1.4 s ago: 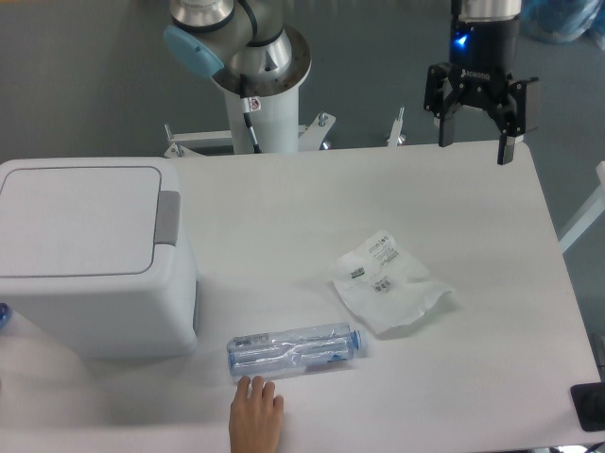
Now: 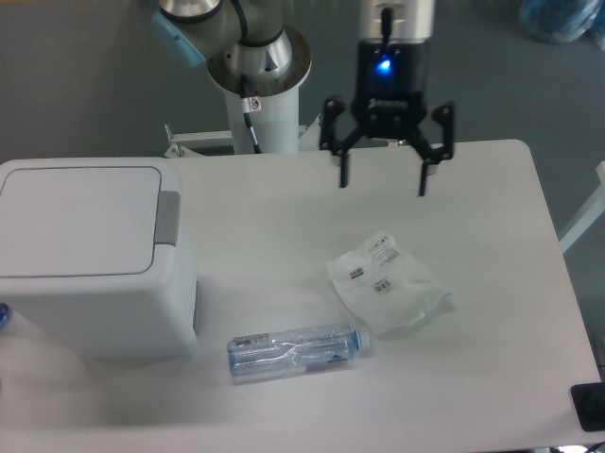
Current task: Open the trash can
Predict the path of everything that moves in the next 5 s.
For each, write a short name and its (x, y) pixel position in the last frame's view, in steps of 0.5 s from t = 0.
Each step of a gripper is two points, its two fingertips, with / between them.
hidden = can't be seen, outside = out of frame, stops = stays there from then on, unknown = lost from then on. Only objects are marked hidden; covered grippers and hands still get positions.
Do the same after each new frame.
white trash can lid: (78, 221) (78, 221) (78, 221) (78, 221) (78, 221) (78, 221) (78, 221) (78, 221) (52, 214) (26, 208) (6, 203)
gripper: (417, 193)/(344, 187) (333, 218)/(260, 208) (273, 233)/(200, 223) (256, 238)/(186, 225) (254, 239)/(185, 226) (253, 240)/(185, 227) (249, 241)/(181, 228) (248, 241)/(181, 228) (247, 241)/(181, 228) (247, 241)/(180, 228) (249, 238)/(178, 223)

